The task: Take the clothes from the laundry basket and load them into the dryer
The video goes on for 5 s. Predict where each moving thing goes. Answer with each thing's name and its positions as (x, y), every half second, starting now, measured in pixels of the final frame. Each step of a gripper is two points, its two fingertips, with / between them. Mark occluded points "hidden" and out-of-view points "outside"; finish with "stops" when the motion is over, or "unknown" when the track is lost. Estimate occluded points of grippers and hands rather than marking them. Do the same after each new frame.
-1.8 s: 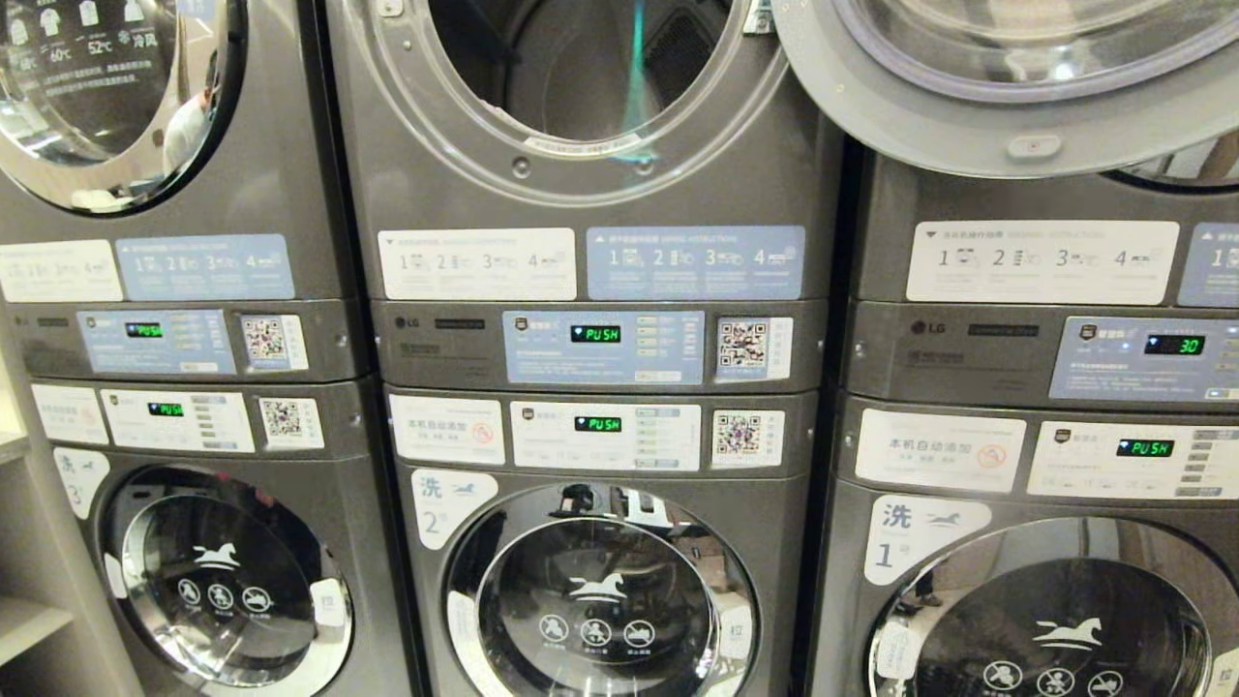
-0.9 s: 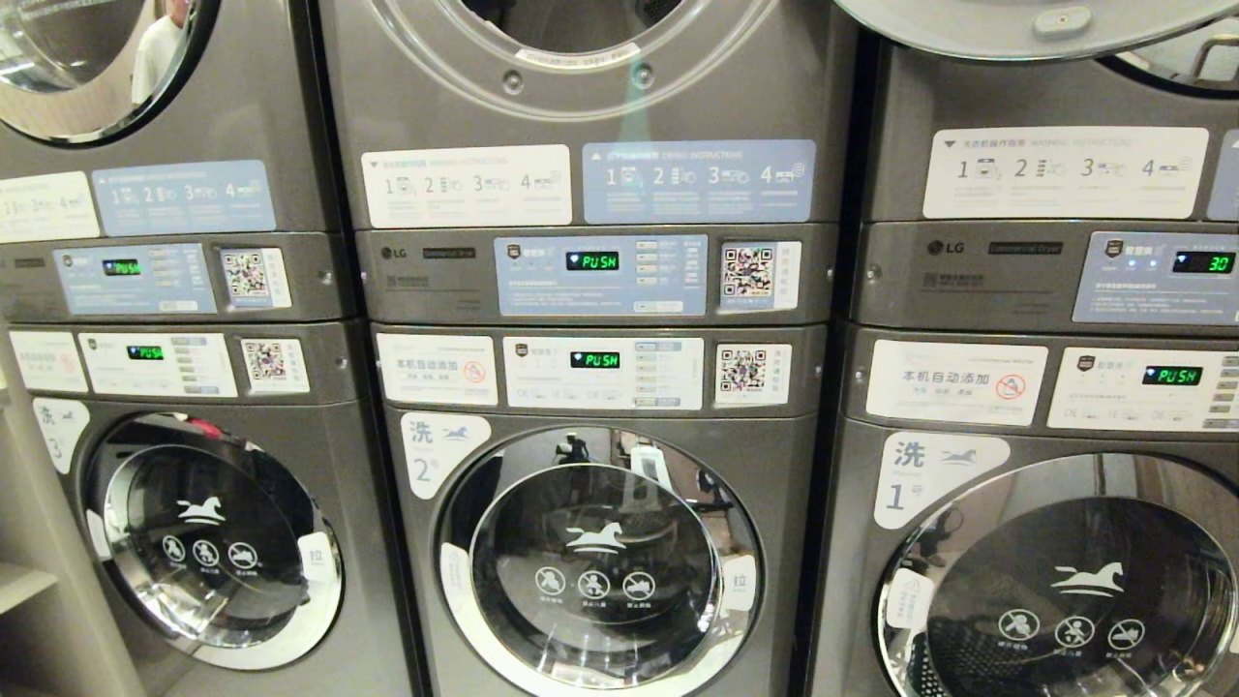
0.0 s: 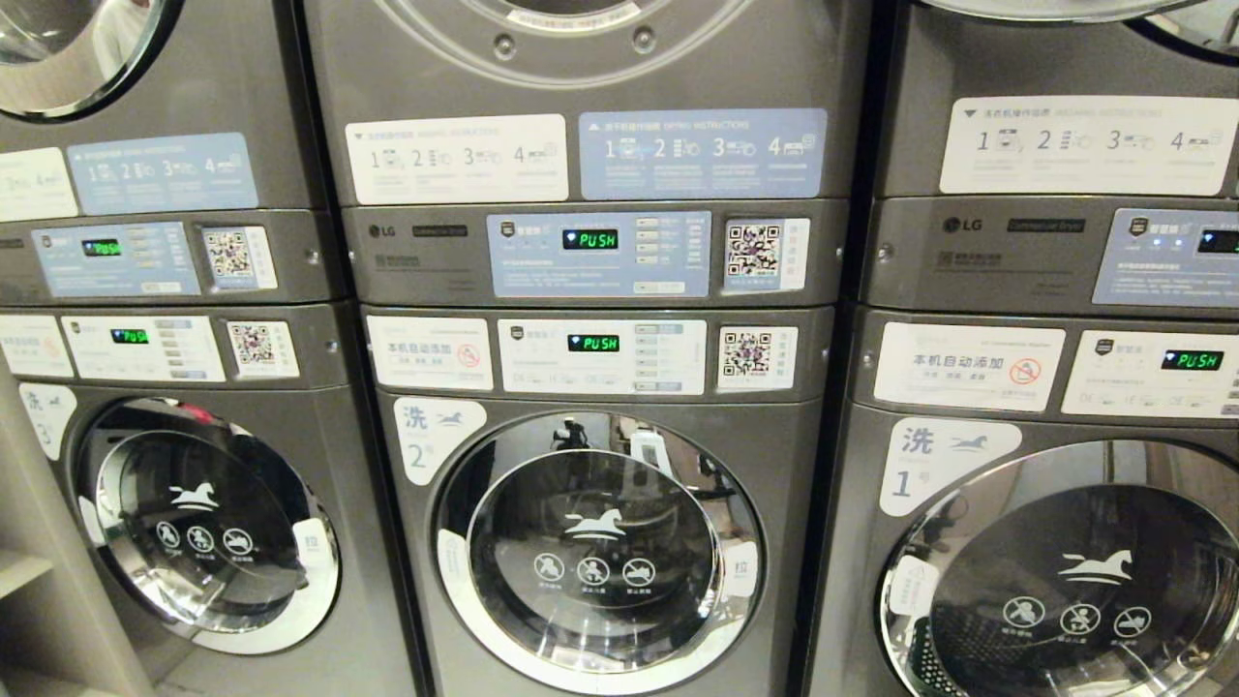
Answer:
green laundry basket: hidden hidden hidden hidden (1047, 692) (1091, 686) (1107, 679) (1107, 676) (1081, 676) (1034, 675) (1030, 674)

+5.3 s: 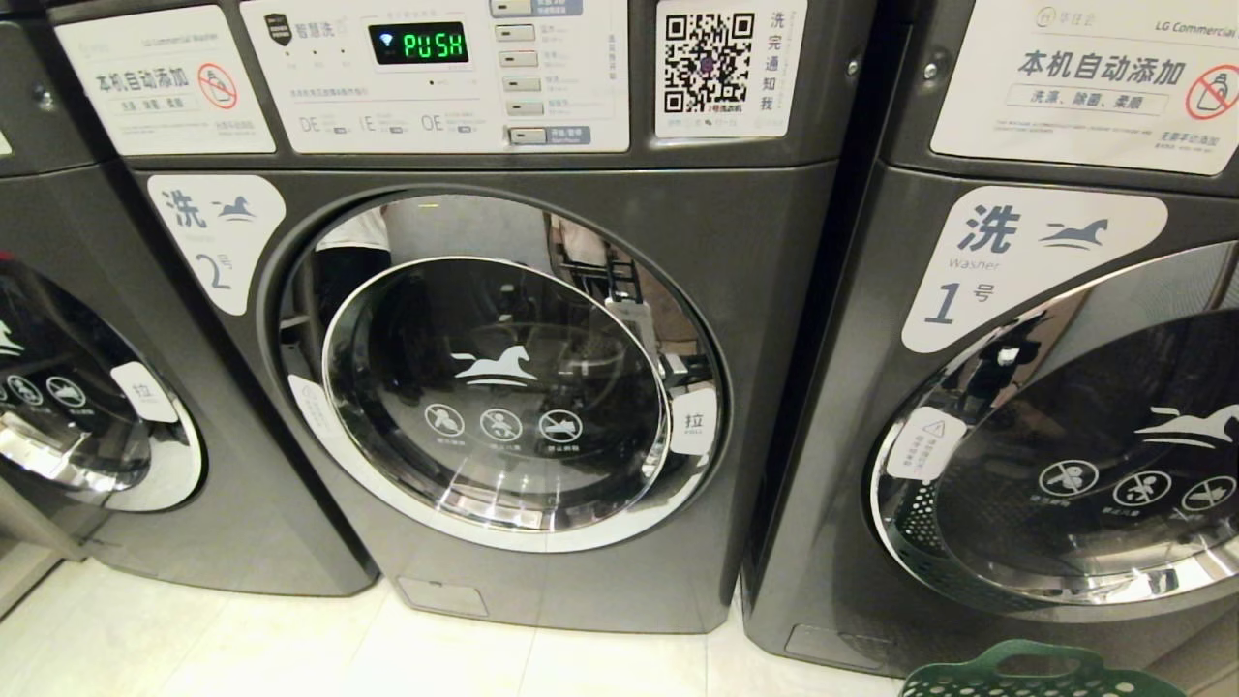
green laundry basket: (1030, 674) (1030, 674) (1036, 674) (1054, 671) (1072, 668) (1087, 666) (1091, 666) (1089, 665) (1040, 640) (933, 608) (937, 610)
black garment: hidden hidden hidden hidden (987, 693) (1005, 684) (1010, 682) (1006, 680) (938, 659) (837, 625) (840, 627)

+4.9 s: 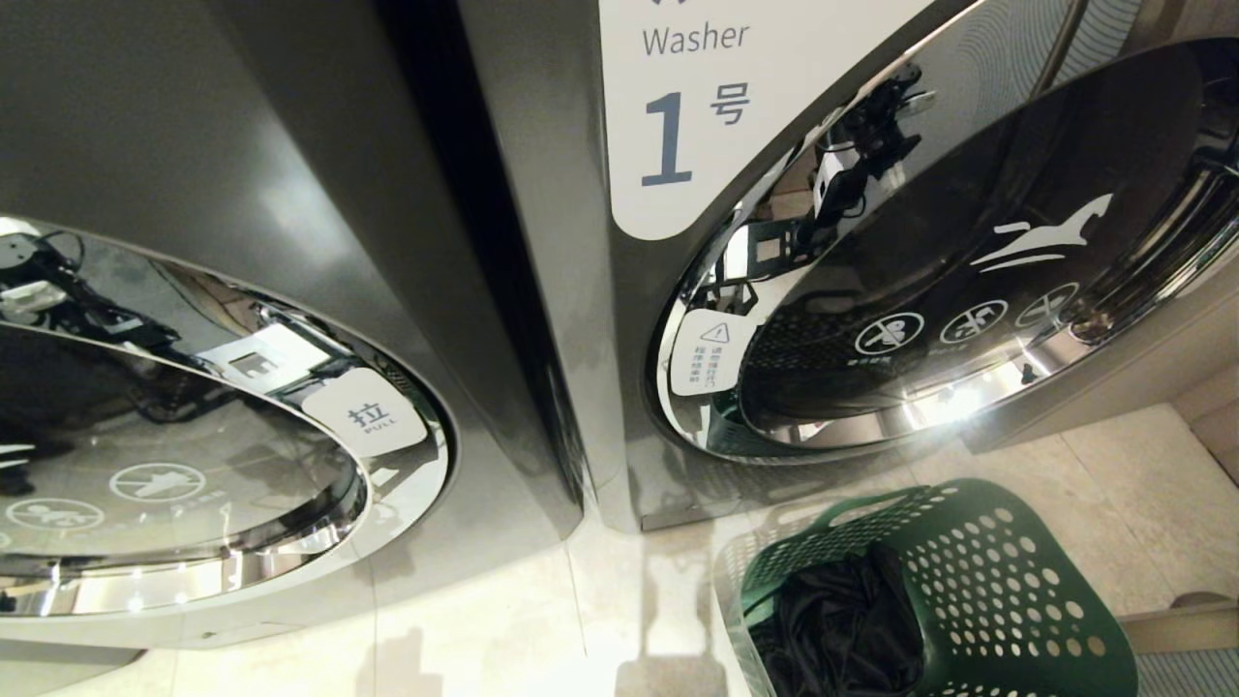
green laundry basket: (937, 610) (937, 610) (937, 610) (937, 610) (937, 610) (937, 610) (916, 614) (889, 620) (925, 623) (951, 618) (977, 612)
black garment: (840, 627) (840, 627) (840, 627) (840, 627) (840, 627) (840, 627) (839, 639) (838, 655) (871, 670) (888, 661) (906, 652)
robot's right gripper: outside outside outside (1067, 667)/(1070, 667) (1047, 682)/(1049, 682) (1047, 684)/(1049, 683) (1037, 693)/(1039, 692) (1032, 673)/(1033, 672) (1037, 651)/(1039, 650) (1049, 613)/(1051, 612) (1054, 586)/(1057, 585)

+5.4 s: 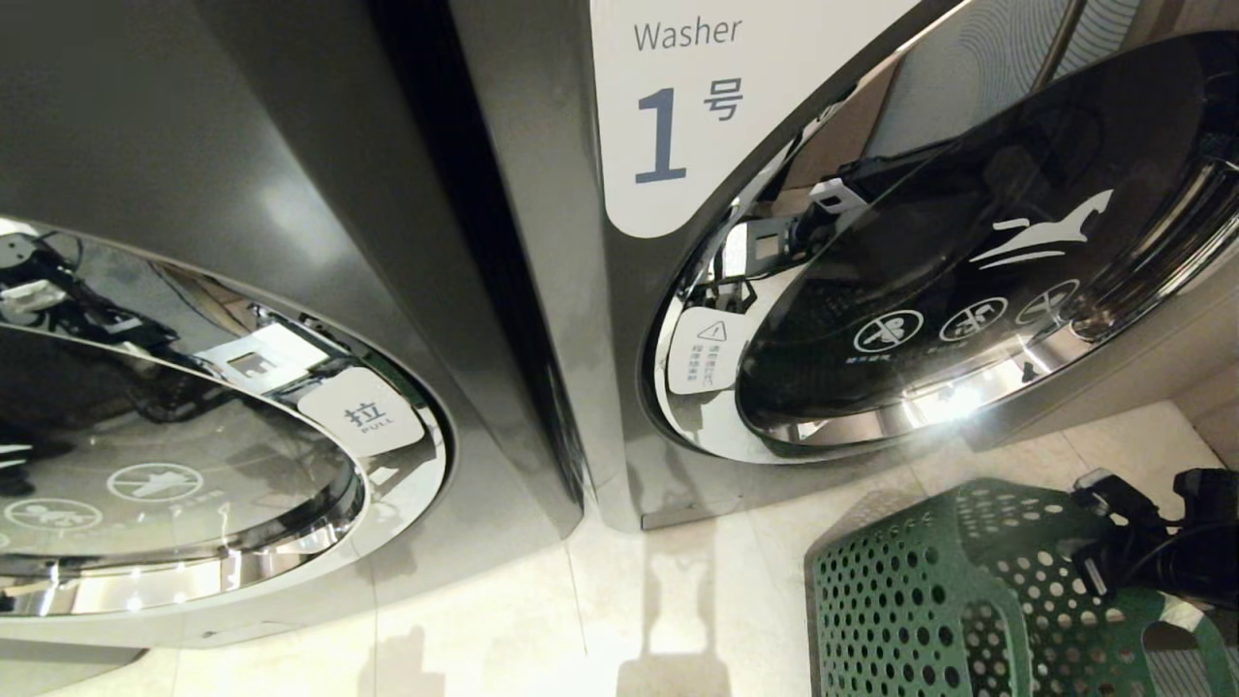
black garment: (920, 645) (920, 631) (920, 629) (921, 629) (928, 630) (941, 631) stops
robot's right gripper: (1063, 552)/(1065, 551) (1072, 557)/(1074, 556) (1045, 602)/(1047, 601) (998, 620)/(1022, 599) (969, 638)/(997, 600) (943, 634)/(973, 592) (929, 626)/(960, 582) (920, 624)/(952, 578) (914, 635)/(946, 589) (910, 635)/(942, 590) (921, 617)/(928, 607)

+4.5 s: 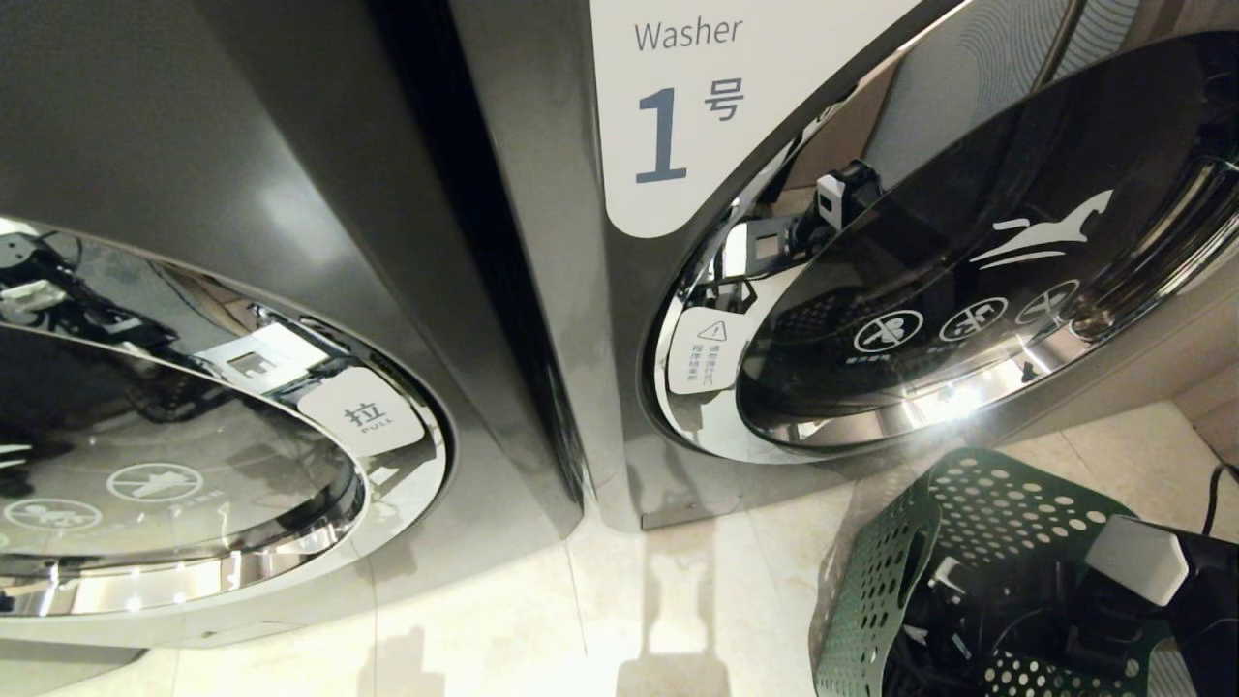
black garment: (941, 631) (941, 631) (945, 630) (959, 618) (978, 599) (1049, 584) (1120, 613) (1118, 636) (1081, 654) stops
robot's right gripper: (910, 635)/(942, 589) (918, 621)/(930, 603) (932, 603)/(934, 599) (958, 602)/(960, 598) (1021, 578)/(1025, 574) (1132, 579)/(1138, 574) outside outside outside outside outside

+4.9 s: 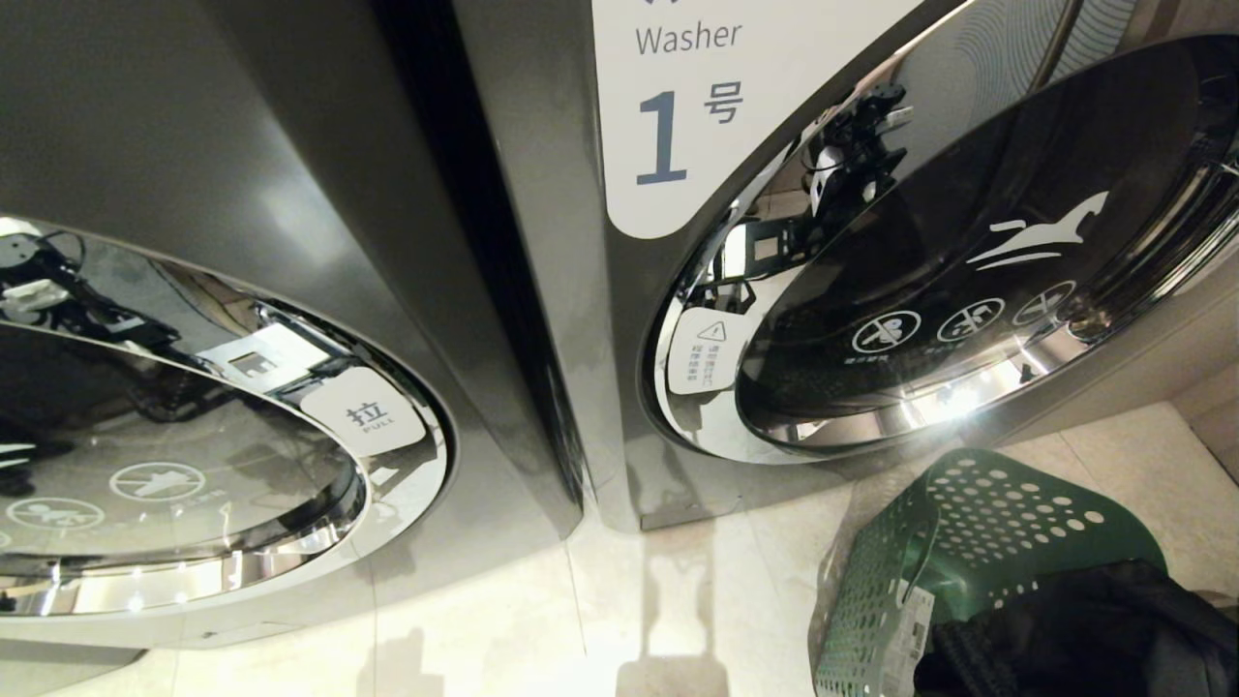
green laundry basket: (995, 592) (995, 592) (995, 592) (995, 592) (994, 593) (987, 597) (978, 607) (974, 617) (969, 626) (965, 629) (989, 638)
black garment: (1084, 645) (1097, 654) (1088, 654) (1090, 651) (1090, 651) (1090, 651) (1095, 656) (1103, 659) stops

